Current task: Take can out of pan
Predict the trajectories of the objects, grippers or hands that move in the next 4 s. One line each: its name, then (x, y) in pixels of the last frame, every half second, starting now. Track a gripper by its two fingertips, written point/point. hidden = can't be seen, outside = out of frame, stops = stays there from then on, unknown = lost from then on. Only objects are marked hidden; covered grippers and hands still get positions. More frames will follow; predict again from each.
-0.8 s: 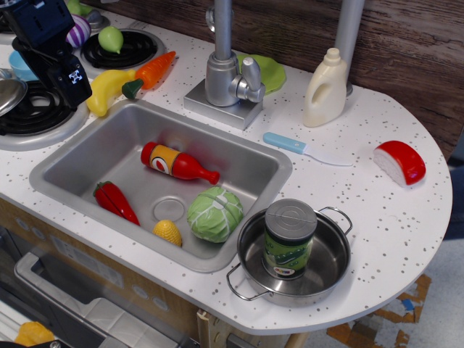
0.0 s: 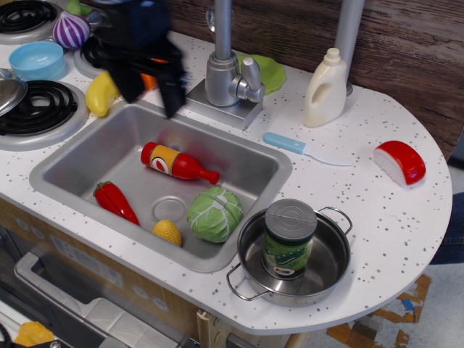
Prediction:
green can with gray lid: (289, 239) (289, 239) (289, 239) (289, 239) (283, 236) (293, 204) (303, 172) (312, 160) (320, 160)
black robot gripper: (131, 102)/(170, 117) (241, 149)/(298, 165) (295, 198)/(360, 219) (272, 210)/(333, 232) (251, 227)/(312, 246) (262, 193)/(323, 211) (273, 159)/(333, 176) (284, 147)/(341, 163) (293, 151)/(345, 165)

